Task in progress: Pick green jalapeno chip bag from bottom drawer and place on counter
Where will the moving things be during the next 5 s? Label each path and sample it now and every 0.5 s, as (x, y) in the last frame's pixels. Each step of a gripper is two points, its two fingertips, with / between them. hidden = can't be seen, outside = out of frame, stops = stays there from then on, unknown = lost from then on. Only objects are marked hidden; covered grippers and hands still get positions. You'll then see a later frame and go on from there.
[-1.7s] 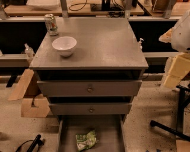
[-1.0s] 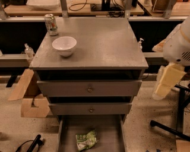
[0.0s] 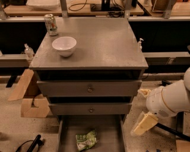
robot gripper: (134, 134)/(139, 91) (129, 135)/(135, 93) (125, 136)/(131, 94) (115, 144)/(122, 107) (108, 150)/(116, 115) (105, 151)/(112, 119) (103, 147)/(110, 117) (100, 142)/(108, 115) (99, 141)/(107, 117) (99, 143)/(107, 118) (97, 144)/(104, 120)

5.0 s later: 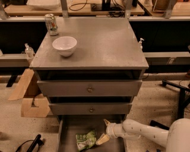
green jalapeno chip bag: (86, 140) (86, 140) (86, 140) (86, 141) (84, 143) (84, 143) (84, 143) (85, 143) (87, 143) (91, 142) (97, 138)
robot gripper: (97, 144)/(104, 120) (92, 145)/(99, 121) (89, 147)/(96, 124) (87, 149)/(93, 129) (87, 146)/(90, 135) (87, 144)/(89, 137) (87, 143)/(89, 138) (88, 143)/(90, 138) (90, 142)/(91, 138) (95, 140)/(96, 136) (100, 136)/(102, 132)

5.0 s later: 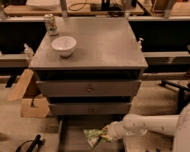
green jalapeno chip bag: (97, 138) (101, 131) (106, 124) (105, 123) (106, 116) (108, 105) (112, 85) (113, 62) (113, 43) (113, 35) (113, 32)
robot gripper: (100, 136)/(102, 132) (106, 129)/(107, 124) (111, 122)/(113, 117) (111, 121)/(112, 116) (112, 114)/(113, 109) (115, 102)/(116, 97) (117, 82)/(119, 77) (117, 58)/(119, 54) (117, 40)/(119, 36) (117, 32)/(119, 28) (116, 30)/(118, 27)

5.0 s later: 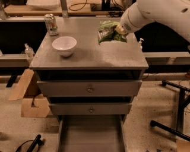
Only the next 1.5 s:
green jalapeno chip bag: (113, 32) (112, 40) (112, 47) (112, 52)
robot gripper: (116, 30)/(118, 27) (114, 34)/(118, 26) (112, 38)/(119, 24) (110, 40)/(119, 24)

